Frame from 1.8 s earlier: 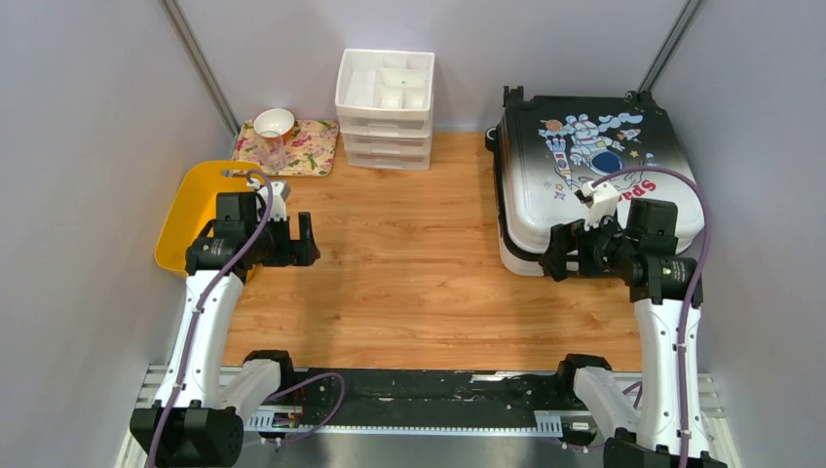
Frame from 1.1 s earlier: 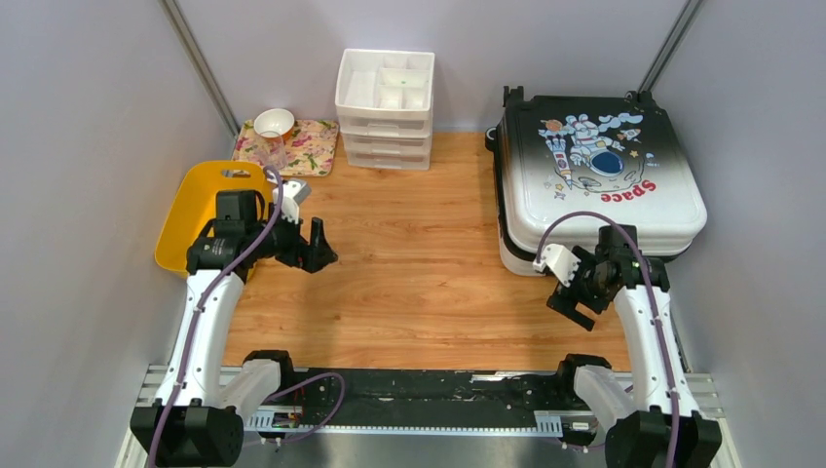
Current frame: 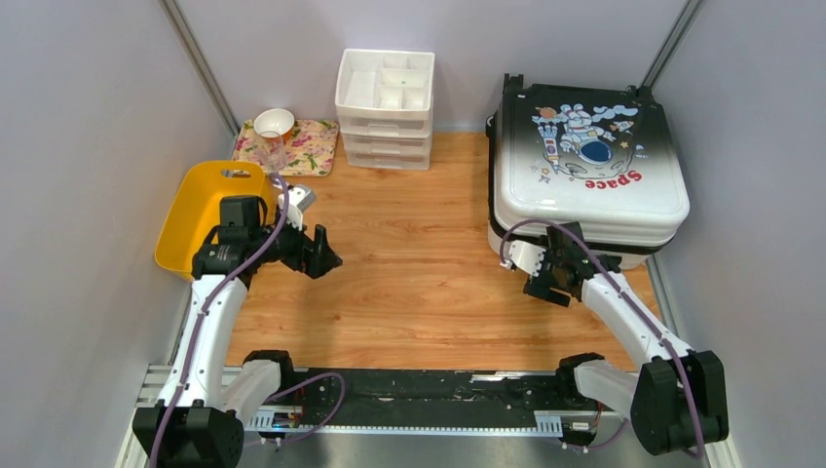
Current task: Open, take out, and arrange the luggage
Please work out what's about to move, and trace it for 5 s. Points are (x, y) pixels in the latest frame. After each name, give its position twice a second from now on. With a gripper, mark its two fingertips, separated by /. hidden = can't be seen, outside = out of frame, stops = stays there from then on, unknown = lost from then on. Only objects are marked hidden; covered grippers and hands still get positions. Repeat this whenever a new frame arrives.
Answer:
space-print hard-shell suitcase: (587, 173) (587, 173) (574, 181) (562, 188) (551, 194) (551, 194) (548, 196) (531, 209) (515, 213) (499, 217) (494, 219)
robot's left gripper: (316, 246)/(341, 260) (316, 247)/(340, 263) (316, 248)/(340, 263) (316, 248)/(341, 262) (322, 248)/(345, 260) (324, 255)/(347, 266) (325, 260)/(347, 270) (328, 264)/(348, 274) (344, 266)/(361, 279) (351, 276)/(367, 295) (364, 281)/(378, 298)
robot's right gripper: (555, 292)/(565, 259) (563, 287)/(575, 254) (531, 291)/(535, 262) (458, 294)/(459, 258) (529, 136)/(556, 117) (636, 101)/(669, 104) (644, 115)/(662, 117) (621, 143)/(629, 143) (576, 170)/(594, 171) (561, 229)/(582, 218) (514, 284)/(522, 264)

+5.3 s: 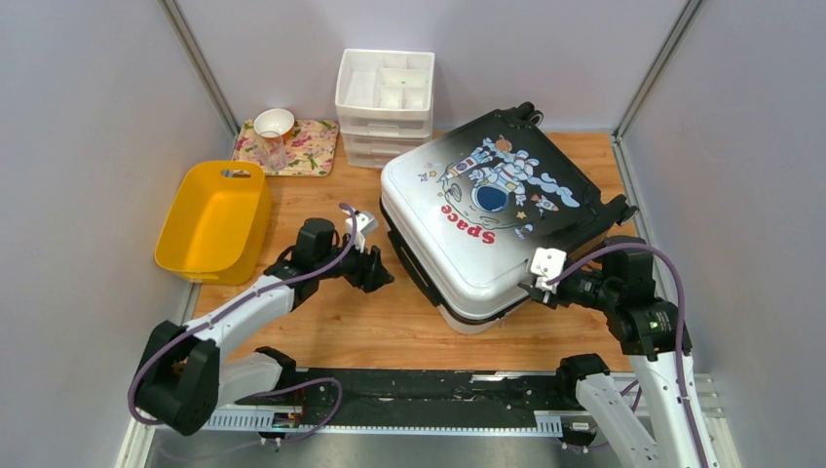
space-print hard-shell suitcase: (494, 219) (492, 197) (490, 183) stops
robot's left gripper: (379, 266)/(393, 278) (396, 212)/(409, 220) (387, 223)/(403, 232) (366, 248)/(385, 258) (357, 244)/(377, 251) (355, 245)/(374, 251) (353, 250)/(373, 256) (355, 255)/(373, 260) (378, 267)/(393, 271) (404, 257)/(417, 260) (398, 258)/(411, 258)
robot's right gripper: (519, 285)/(524, 266) (506, 247)/(512, 231) (523, 228)/(534, 212) (501, 279)/(510, 270) (472, 297)/(481, 291) (473, 281)/(482, 277) (474, 281)/(476, 280) (467, 285)/(467, 285) (453, 284)/(453, 284) (439, 280)/(439, 280) (410, 268)/(422, 264)

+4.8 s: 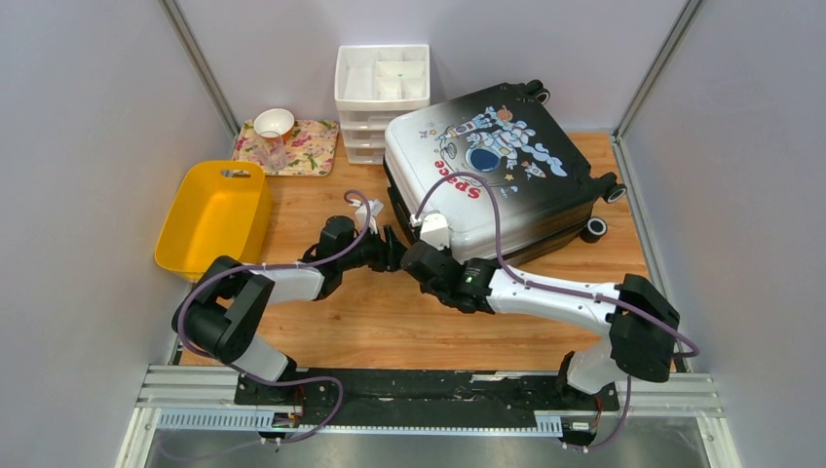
robot's left gripper: (407, 257)/(419, 258) (372, 247)/(385, 254) (394, 269)/(403, 285) (422, 253)/(428, 271) (430, 261)/(433, 267) (430, 268)/(430, 268) (419, 255)/(419, 255) (408, 234)/(408, 234) (398, 213)/(398, 213) (409, 221)/(409, 221) (411, 221)/(412, 223)
robot's right gripper: (426, 270)/(426, 270) (391, 261)/(411, 249) (446, 212)/(467, 199) (466, 209)/(486, 200) (469, 207)/(488, 199) (471, 207)/(488, 200) (471, 211)/(489, 200) (480, 207)/(496, 197) (494, 201)/(512, 191) (499, 216)/(518, 203) (498, 218)/(518, 205)

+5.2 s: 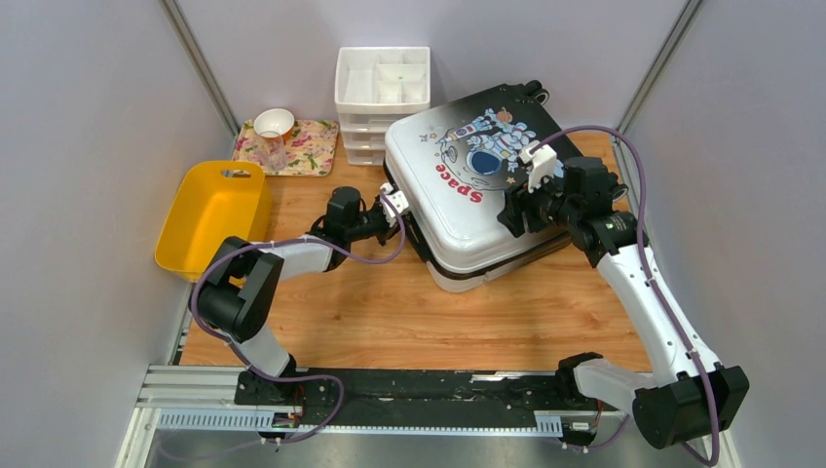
space-print hard-shell suitcase: (490, 185) (493, 186) (496, 188) (490, 188) (489, 187) (489, 187) (489, 187) (489, 187) (491, 191) (497, 199) (504, 206)
robot's left gripper: (412, 222)/(413, 224) (427, 245)/(427, 245) (460, 285)/(460, 285) (416, 259)/(416, 259) (407, 236)/(407, 236) (408, 235)/(408, 235) (407, 235)/(407, 235) (407, 237)/(407, 237) (407, 237)/(407, 237) (418, 261)/(418, 261) (399, 228)/(399, 228)
robot's right gripper: (497, 218)/(518, 205) (496, 210)/(521, 198) (487, 196)/(509, 187) (494, 201)/(510, 192) (580, 196)/(606, 191) (613, 207)/(635, 227) (615, 183)/(633, 208) (599, 178)/(618, 204) (597, 188)/(610, 204) (613, 203)/(628, 219) (613, 206)/(630, 221)

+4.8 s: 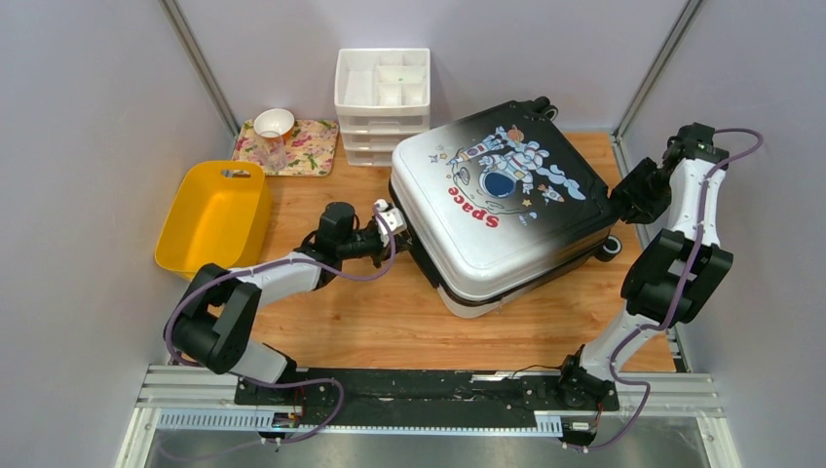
space-print hard-shell suitcase: (502, 206) (506, 207) (515, 207) (529, 217) (541, 215) (550, 211) (552, 209) (552, 209) (549, 213) (553, 231) (540, 251)
robot's left gripper: (408, 245)/(408, 245) (387, 189)/(387, 189) (408, 178)/(408, 178) (419, 226)/(419, 226) (437, 253)/(437, 253) (452, 271)/(452, 271) (452, 272)/(452, 272) (453, 272)/(453, 272) (442, 257)/(442, 257) (466, 301)/(466, 301) (427, 269)/(427, 269)
robot's right gripper: (613, 205)/(629, 221) (617, 204)/(635, 218) (621, 196)/(641, 209) (623, 156)/(642, 161) (616, 129)/(647, 129) (539, 94)/(573, 90) (520, 89)/(548, 86) (487, 113)/(497, 110) (474, 125)/(476, 123) (456, 161)/(456, 160) (439, 182)/(439, 181)

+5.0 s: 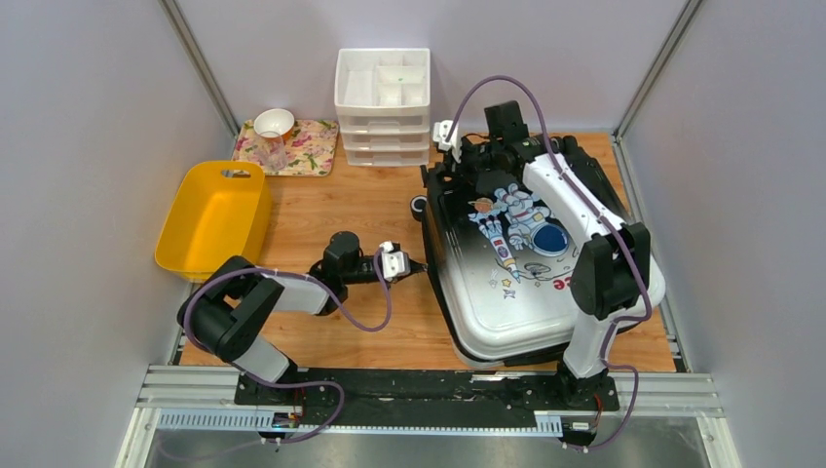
space-print hard-shell suitcase: (539, 252) (538, 252) (535, 249) (530, 246) (513, 247) (503, 248) (505, 247) (504, 248) (500, 252) (499, 252) (486, 228)
robot's left gripper: (425, 266)/(425, 266) (423, 243)/(423, 243) (421, 249)/(421, 249) (420, 251)/(420, 251) (404, 262)/(404, 262) (379, 258)/(379, 258) (381, 240)/(381, 240) (376, 243)/(376, 243) (372, 251)/(372, 251) stops
robot's right gripper: (437, 183)/(437, 182) (439, 184)/(441, 179) (436, 171)/(439, 170) (435, 166)/(436, 165) (400, 188)/(400, 188) (386, 213)/(386, 213) (388, 209)/(388, 209) (399, 201)/(399, 193) (591, 196)/(613, 201) (618, 290)/(627, 293) (599, 207)/(609, 208)

